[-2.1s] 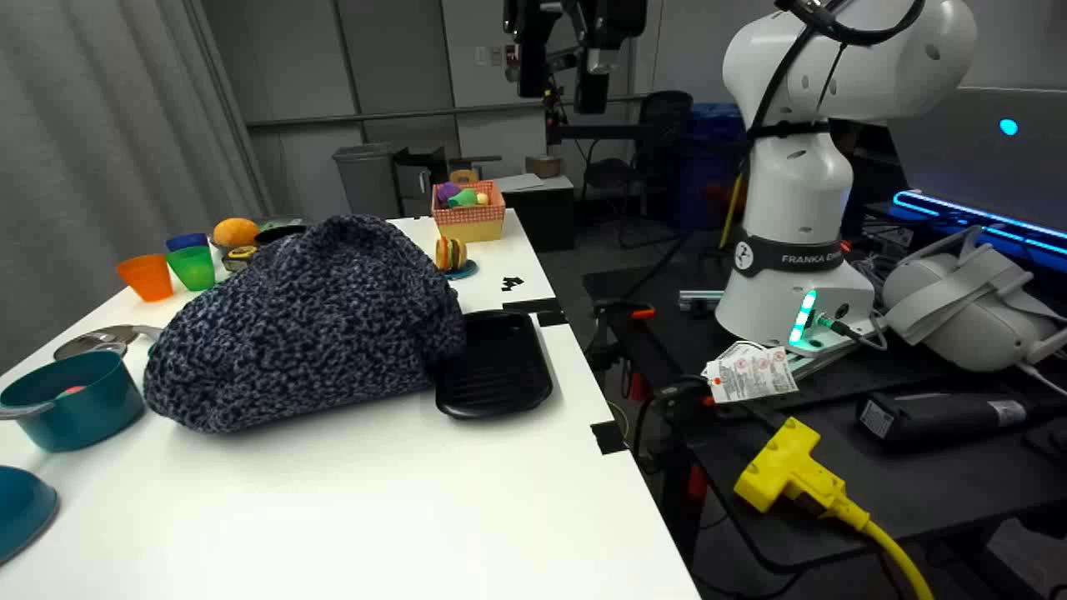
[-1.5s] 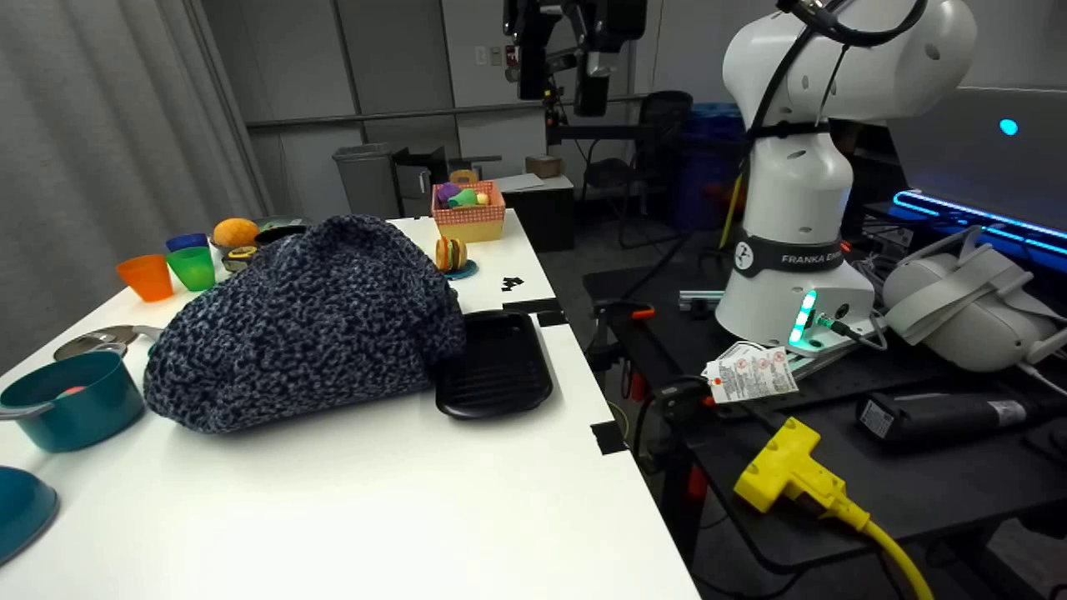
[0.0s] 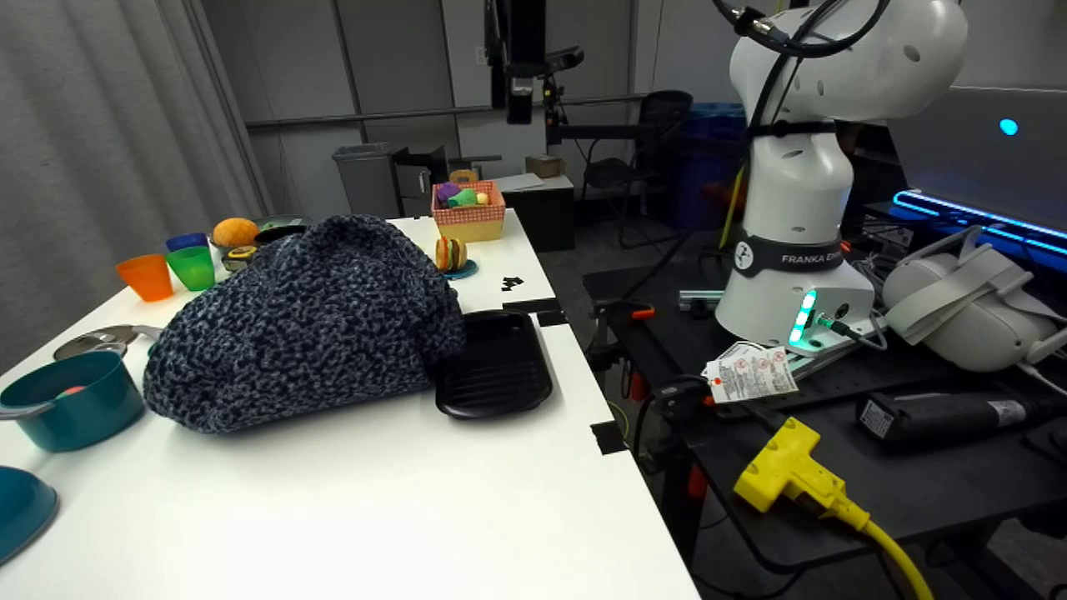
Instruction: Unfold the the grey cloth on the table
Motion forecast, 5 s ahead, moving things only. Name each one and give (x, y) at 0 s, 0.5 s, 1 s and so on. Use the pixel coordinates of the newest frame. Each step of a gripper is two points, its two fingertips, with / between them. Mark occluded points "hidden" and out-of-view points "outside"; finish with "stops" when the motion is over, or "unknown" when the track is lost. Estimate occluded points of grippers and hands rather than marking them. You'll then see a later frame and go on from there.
gripper: (501, 108)/(516, 123) (499, 110)/(514, 126) (480, 133)/(485, 156) (438, 172)/(428, 196) (426, 204)/(409, 227) (426, 233)/(406, 257) (411, 239)/(389, 263) (389, 259)/(377, 271) (358, 247)/(357, 248) (265, 239)/(264, 240) (295, 341)/(297, 345)

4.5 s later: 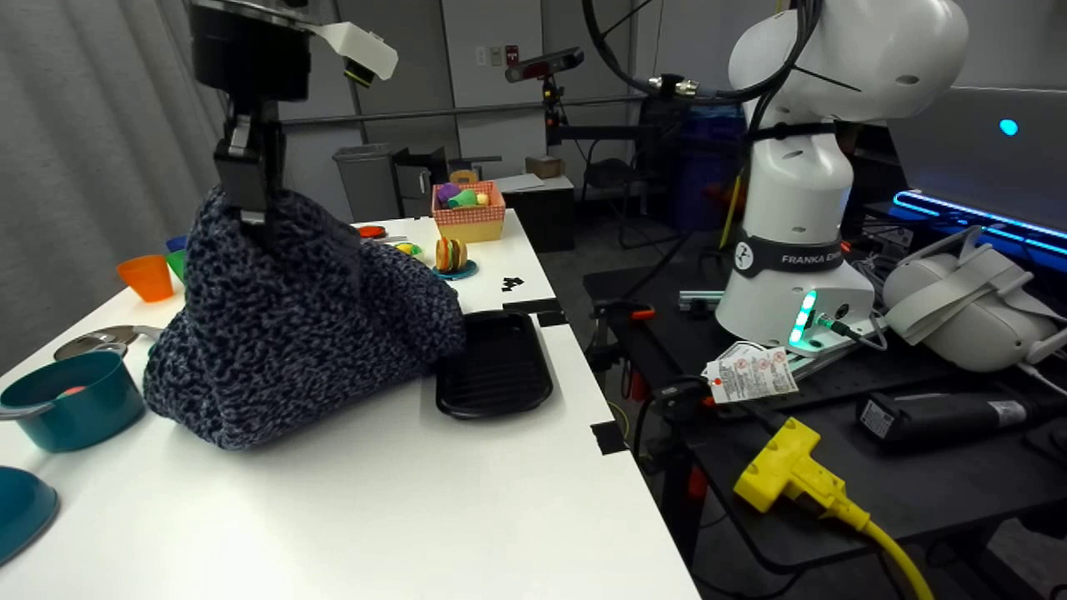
grey knitted cloth: (290, 325) (298, 342) (307, 358) (310, 365) stops
gripper: (261, 244)/(260, 245) (300, 343)/(303, 349) (329, 331)/(358, 361) (301, 253)/(326, 287) (315, 177)/(323, 205) (315, 178)/(322, 205) (317, 174)/(315, 203) (322, 166)/(299, 193) (311, 191)/(270, 216) (307, 213)/(257, 237) (312, 240)/(272, 260)

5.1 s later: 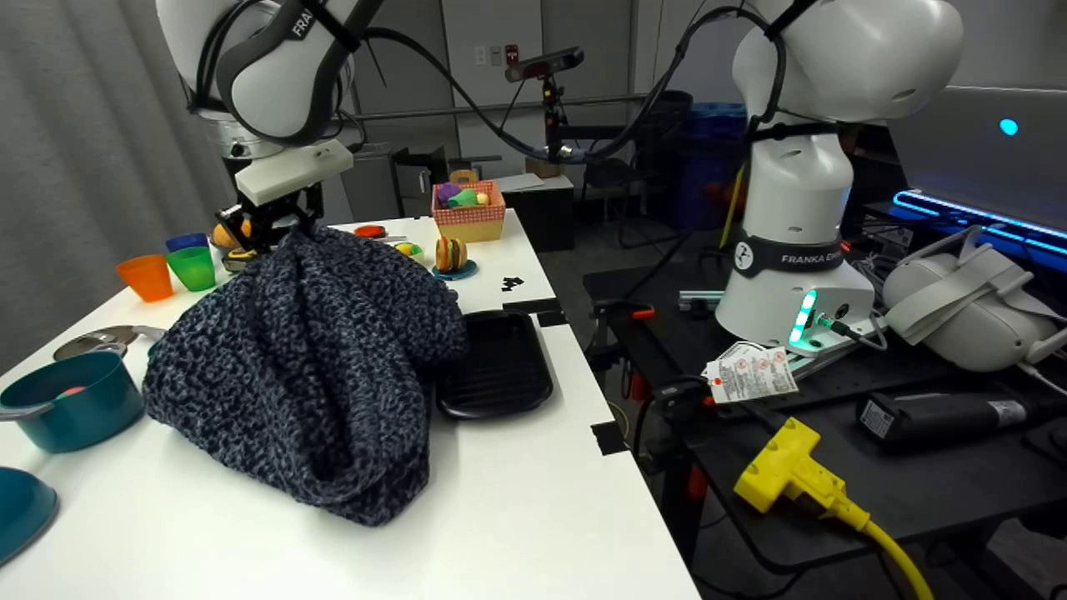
grey knitted cloth: (310, 367) (300, 367) (289, 367) (261, 381) (234, 421) (236, 444) (243, 453) stops
gripper: (309, 242)/(272, 260) (249, 253)/(243, 258) (140, 278)/(137, 282) (14, 315)/(10, 320) outside outside outside (133, 328)/(120, 396) (229, 372)/(230, 438) (279, 378)/(273, 440) (304, 401)/(280, 461)

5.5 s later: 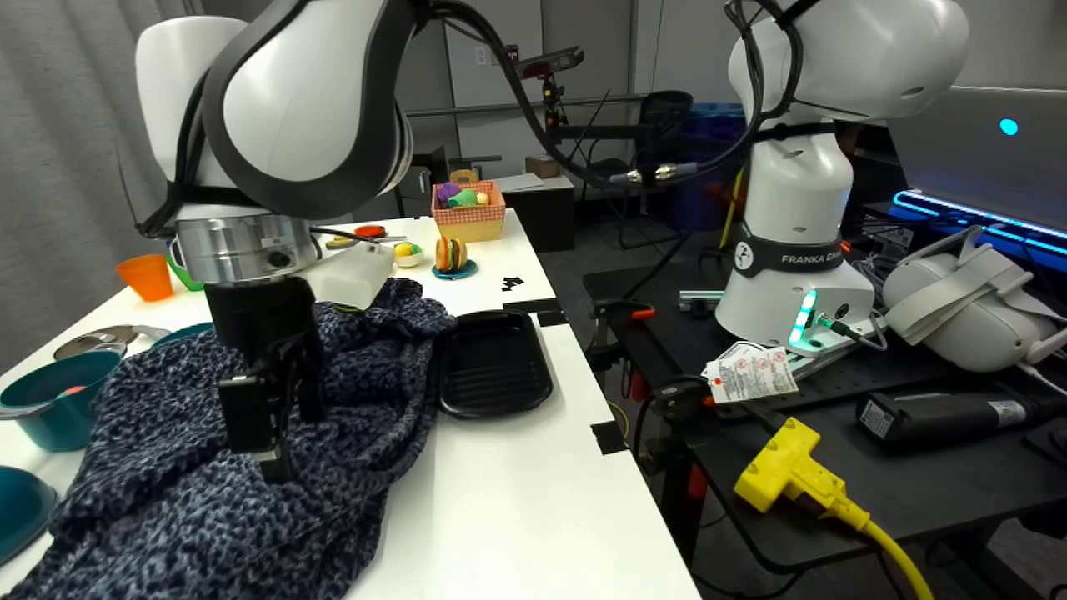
gripper: (314, 419)/(283, 474) (294, 425)/(262, 480) (274, 447)/(251, 490) (257, 467)/(254, 475) (219, 496)/(219, 500) (245, 528)/(248, 531) (340, 464)/(350, 467) (344, 432)/(402, 442) (303, 398)/(370, 419) (221, 332)/(250, 372) (187, 250)/(189, 297)

